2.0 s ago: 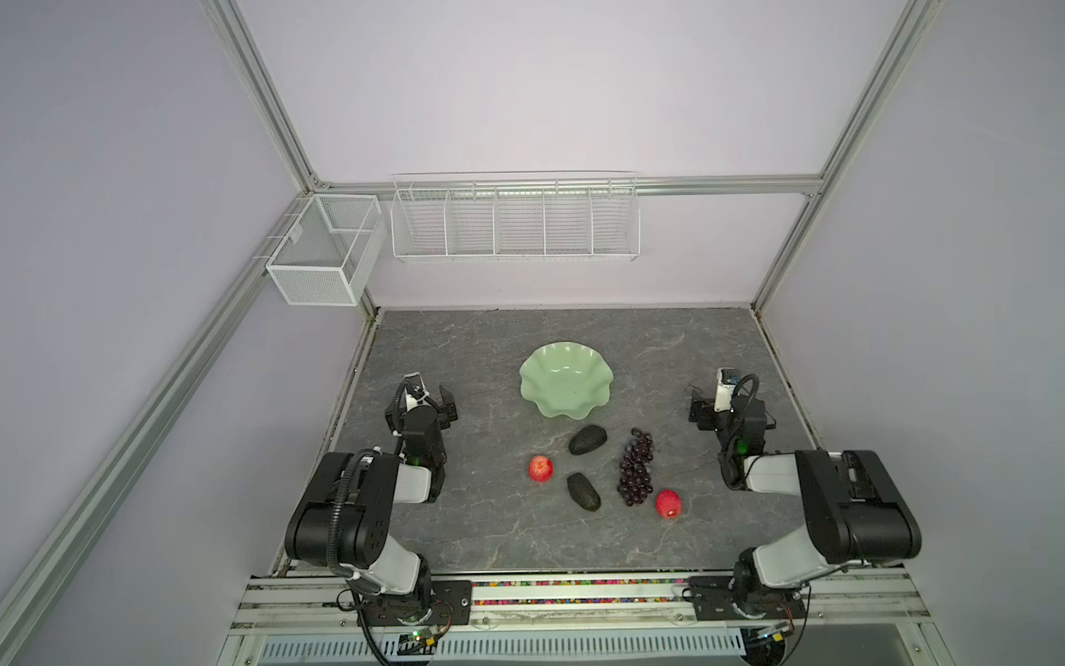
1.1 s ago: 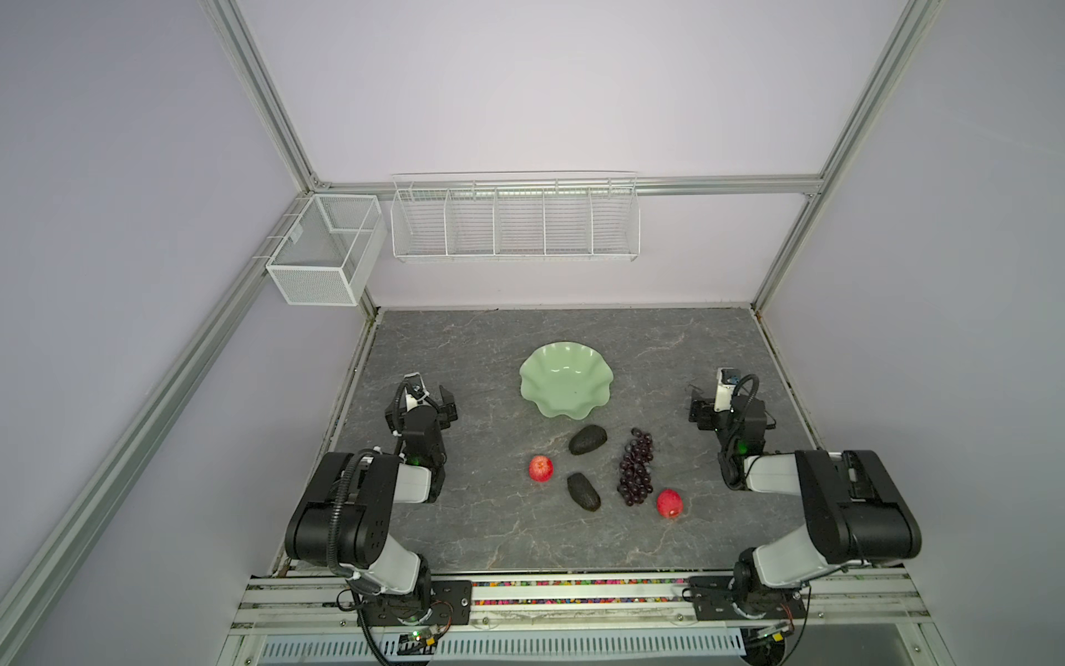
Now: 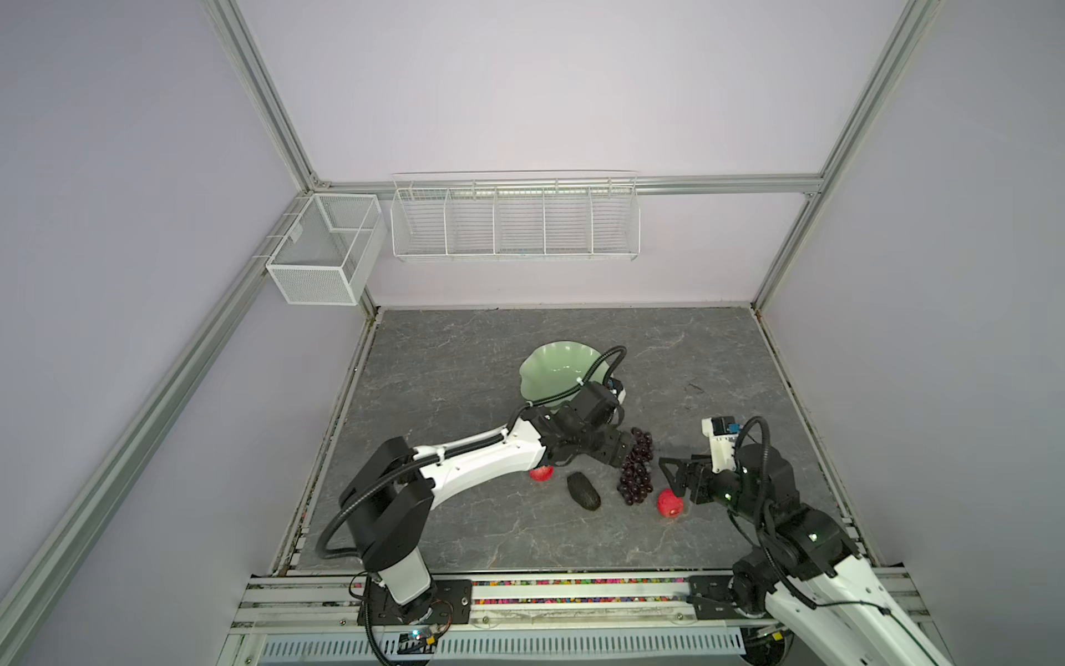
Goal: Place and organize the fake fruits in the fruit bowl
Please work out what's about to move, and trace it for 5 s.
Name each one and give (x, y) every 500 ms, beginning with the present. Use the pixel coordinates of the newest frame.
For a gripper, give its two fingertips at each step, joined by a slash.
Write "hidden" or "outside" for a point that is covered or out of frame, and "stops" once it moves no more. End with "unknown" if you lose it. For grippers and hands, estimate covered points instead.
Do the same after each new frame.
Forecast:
dark purple grape bunch: (636, 468) (636, 468) (636, 471) (636, 460) (625, 404) (578, 364) (570, 383) stops
left gripper: (612, 465)/(632, 445) (621, 466)/(651, 456) (626, 473)/(650, 470) (628, 461)/(646, 456) (614, 401)/(629, 391) (570, 362)/(584, 355) (561, 388)/(579, 380) (561, 400)/(584, 388) (567, 420)/(589, 419) (574, 441)/(594, 449) (579, 443)/(596, 461)
right gripper: (674, 490)/(659, 460) (681, 508)/(659, 473) (681, 511)/(659, 476) (678, 504)/(657, 469) (666, 470)/(645, 435) (653, 450)/(630, 416) (654, 453)/(630, 419) (656, 458)/(632, 423) (656, 469)/(632, 434) (656, 479)/(631, 446) (656, 483)/(631, 450)

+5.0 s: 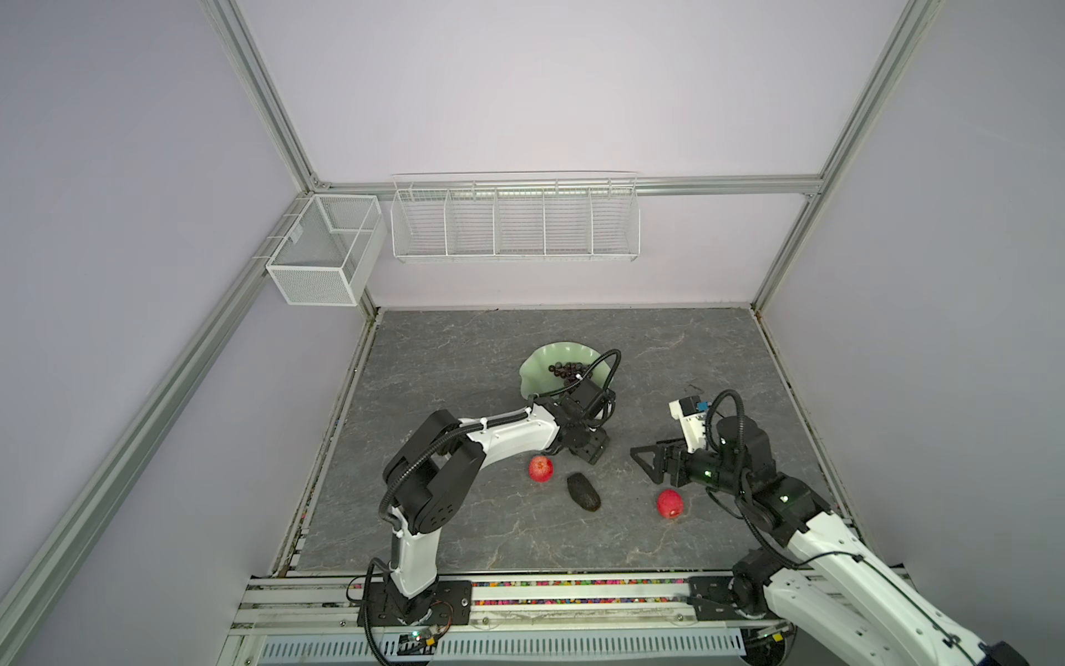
dark avocado: (587, 440) (591, 441) hidden (554, 381) stops
dark avocado: (582, 491) (582, 491) (582, 491) (582, 491) (582, 491) (582, 491) (582, 491) (582, 491) (582, 491) (586, 468) (556, 338)
left gripper: (579, 443)/(596, 461) (586, 446)/(599, 460) (584, 415)/(597, 426) (551, 383)/(569, 386) (543, 391)/(564, 393) (541, 393)/(566, 391) (552, 441)/(581, 434) (570, 499)/(603, 486) (577, 504)/(601, 493) (579, 476)/(602, 465) (546, 348)/(566, 345)
right gripper: (656, 483)/(631, 450) (656, 483)/(631, 450) (651, 478)/(626, 446) (641, 466)/(614, 436) (642, 466)/(616, 436) (644, 468)/(616, 438) (653, 490)/(624, 458) (660, 511)/(629, 478) (662, 514)/(631, 481) (659, 508)/(629, 475) (632, 443)/(606, 413)

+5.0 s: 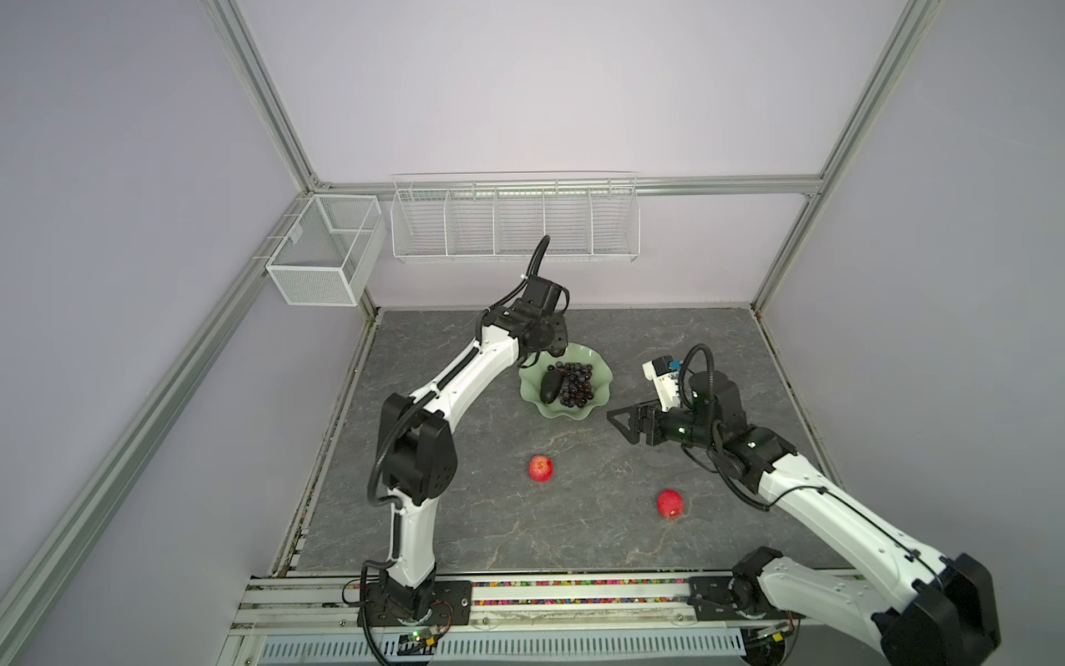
dark avocado: (556, 338) (559, 361) (559, 365) hidden (559, 365) (559, 365) (559, 365) hidden hidden hidden hidden
red apple: (539, 468) (539, 468) (539, 468) (539, 468) (539, 468) (542, 463) (556, 433) (569, 400) (569, 402) (569, 403) hidden
left gripper: (546, 348)/(566, 345) (549, 366)/(569, 363) (543, 365)/(569, 363) (530, 422)/(562, 423) (525, 463)/(558, 469) (530, 464)/(557, 469) (544, 435)/(571, 440) (557, 402)/(584, 405) (557, 403)/(585, 407) (555, 405)/(588, 410) (559, 420)/(590, 422)
right gripper: (632, 443)/(606, 413) (631, 441)/(604, 411) (634, 441)/(607, 411) (631, 471)/(604, 443) (625, 487)/(597, 460) (627, 491)/(600, 464) (642, 478)/(617, 447) (649, 481)/(622, 448) (649, 483)/(623, 450) (654, 491)/(631, 458) (667, 515)/(654, 487)

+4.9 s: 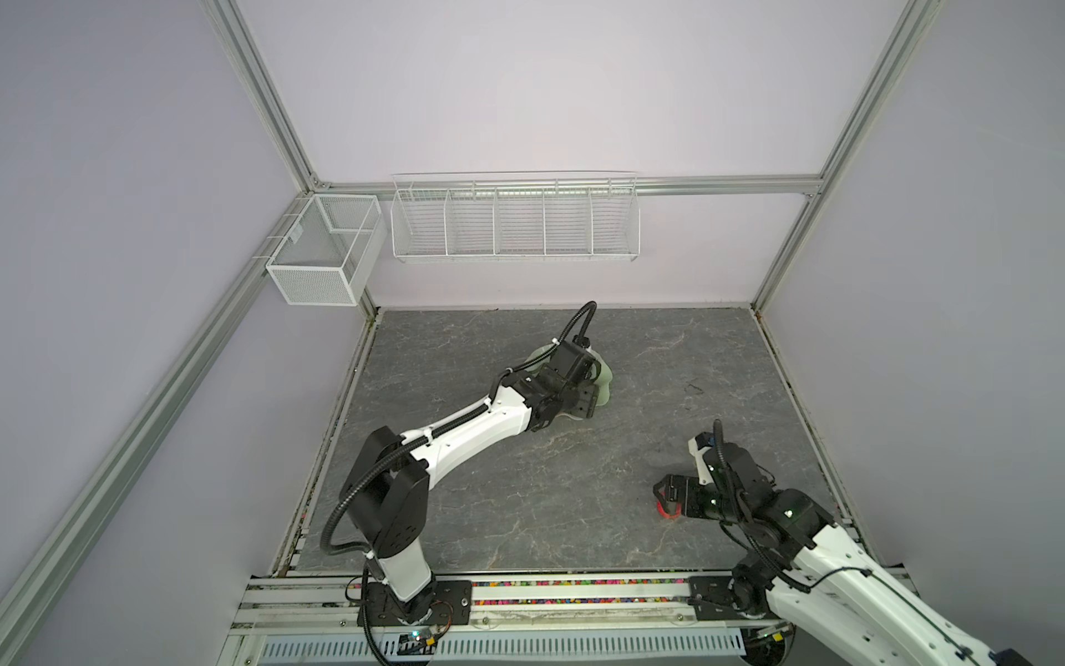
red apple: (669, 503) hidden hidden (607, 405) (591, 401) (579, 399) stops
left gripper: (557, 411)/(589, 416) (563, 457)/(594, 443) (566, 486)/(596, 458) (557, 466)/(579, 436) (545, 449)/(560, 420) (539, 449)/(551, 419) (538, 451)/(551, 421) (538, 448)/(551, 418) (456, 422)/(493, 418) (423, 425)/(468, 426) (408, 406)/(452, 406)
right gripper: (667, 514)/(654, 486) (663, 515)/(656, 490) (660, 511)/(657, 488) (627, 454)/(624, 429) (590, 415)/(585, 390) (576, 411)/(571, 388) (579, 405)/(572, 380) (587, 386)/(579, 360) (695, 420)/(702, 392) (726, 446)/(735, 423) (701, 420)/(731, 414)

